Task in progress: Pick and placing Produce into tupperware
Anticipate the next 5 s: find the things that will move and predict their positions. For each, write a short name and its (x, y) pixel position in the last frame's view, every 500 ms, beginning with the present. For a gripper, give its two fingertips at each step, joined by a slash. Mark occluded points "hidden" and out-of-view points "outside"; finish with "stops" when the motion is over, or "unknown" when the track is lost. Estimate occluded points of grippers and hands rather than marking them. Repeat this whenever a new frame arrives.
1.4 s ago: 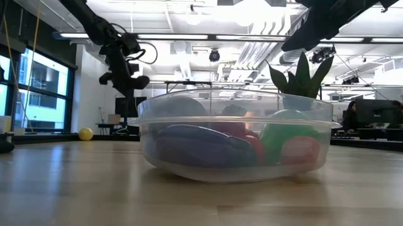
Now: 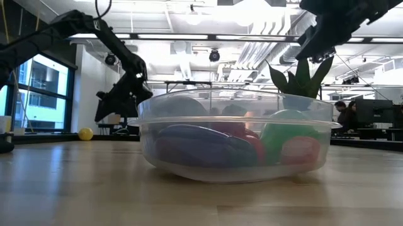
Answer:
robot's left gripper: (93, 120)/(93, 120) (92, 122)/(92, 122) (98, 120)/(98, 120) (112, 111)/(112, 111) (113, 111)/(113, 111) (120, 118)/(120, 118) (135, 115)/(135, 115) (121, 117)/(121, 117) (130, 126)/(130, 126) (123, 126)/(123, 126) (134, 116)/(134, 116)
robot's right gripper: (297, 58)/(296, 59) (308, 64)/(307, 65) (308, 65)/(306, 65) (308, 65)/(306, 65) (308, 65)/(306, 65) (308, 65)/(306, 65) (308, 65)/(306, 65) (306, 65)/(305, 66) (304, 67)/(303, 67) (304, 67)/(303, 67) (299, 70)/(298, 70)

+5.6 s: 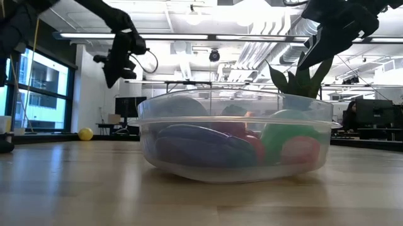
robot's left gripper: (107, 87)/(107, 87) (97, 106)/(97, 106) (99, 113)/(99, 113) (92, 126)/(92, 126) (90, 126)/(90, 126) (86, 125)/(86, 125) (85, 126)/(85, 126) (90, 133)/(90, 133) (94, 129)/(94, 129) stops

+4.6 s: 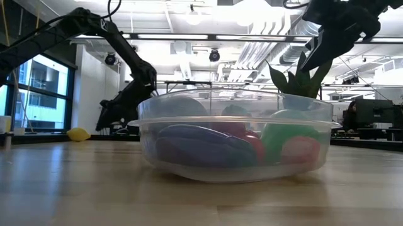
yellow lemon: (78, 134) (78, 134) (80, 134) (84, 134) (86, 134) (86, 134) (90, 134) (92, 134) (92, 134) (88, 134) (84, 134)
robot's left gripper: (94, 129)/(94, 129) (94, 128)/(94, 128) (95, 122)/(95, 122) (94, 122)/(94, 122) (104, 117)/(104, 117) (114, 103)/(114, 103) (96, 105)/(96, 105) (92, 111)/(92, 111) (99, 119)/(99, 119) (97, 122)/(97, 122) (102, 121)/(102, 121)
robot's right gripper: (302, 72)/(301, 72) (303, 69)/(303, 69) (306, 67)/(305, 67) stops

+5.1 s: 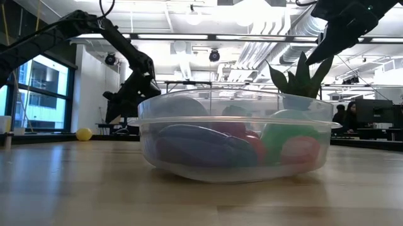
robot's left gripper: (104, 121)/(104, 121) (142, 127)/(142, 127) (157, 112)/(157, 112) (132, 119)/(132, 119) (130, 123)/(130, 123) (124, 127)/(124, 127) (131, 126)/(131, 126) (125, 122)/(125, 122) (106, 128)/(106, 128) (102, 132)/(102, 132) (107, 135)/(107, 135)

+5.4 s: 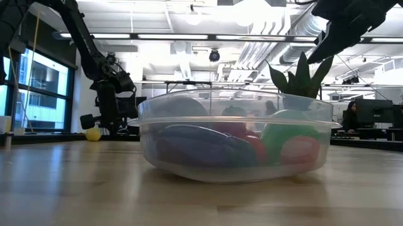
yellow lemon: (93, 134) (97, 134) (101, 134) (105, 134) (105, 134) (105, 134) (101, 134) (93, 135) (84, 135) (88, 135) (113, 136)
robot's left gripper: (115, 136)/(115, 136) (121, 134)/(121, 134) (121, 127)/(121, 127) (118, 132)/(118, 132) (115, 134)/(115, 134) (110, 127)/(110, 127) (107, 130)/(108, 130) (106, 134)/(106, 134) (94, 130)/(94, 130) (90, 130)/(90, 130) (105, 132)/(105, 132)

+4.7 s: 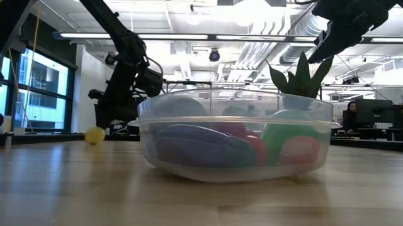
yellow lemon: (94, 136) (126, 136) hidden hidden hidden hidden (340, 141) hidden hidden hidden hidden
robot's left gripper: (97, 132)/(97, 132) (124, 123)/(124, 123) (172, 104)/(172, 104) (195, 109)/(194, 109) (233, 121)/(232, 122) (236, 129)/(236, 129) (226, 110)/(226, 110) (208, 72)/(208, 72) (188, 50)/(188, 50) (186, 32)/(185, 32) (184, 23)/(184, 23)

